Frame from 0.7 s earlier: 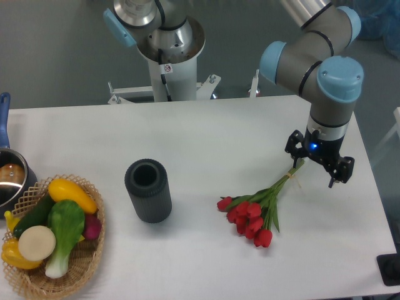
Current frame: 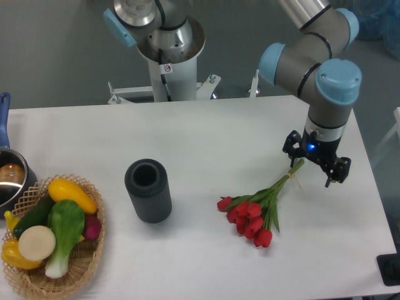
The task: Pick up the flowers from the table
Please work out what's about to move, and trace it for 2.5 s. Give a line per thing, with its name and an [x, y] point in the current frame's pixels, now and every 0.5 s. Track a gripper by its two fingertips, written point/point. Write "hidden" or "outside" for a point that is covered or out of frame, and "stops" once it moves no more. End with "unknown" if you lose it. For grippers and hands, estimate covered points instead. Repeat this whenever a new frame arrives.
bunch of red tulips: [261, 205] [261, 205] [261, 205] [261, 205] [261, 205] [276, 205]
gripper: [328, 184]/[296, 166] [311, 184]/[281, 167] [298, 192]/[270, 174] [287, 200]/[258, 182] [268, 205]/[251, 194] [279, 200]/[279, 200]

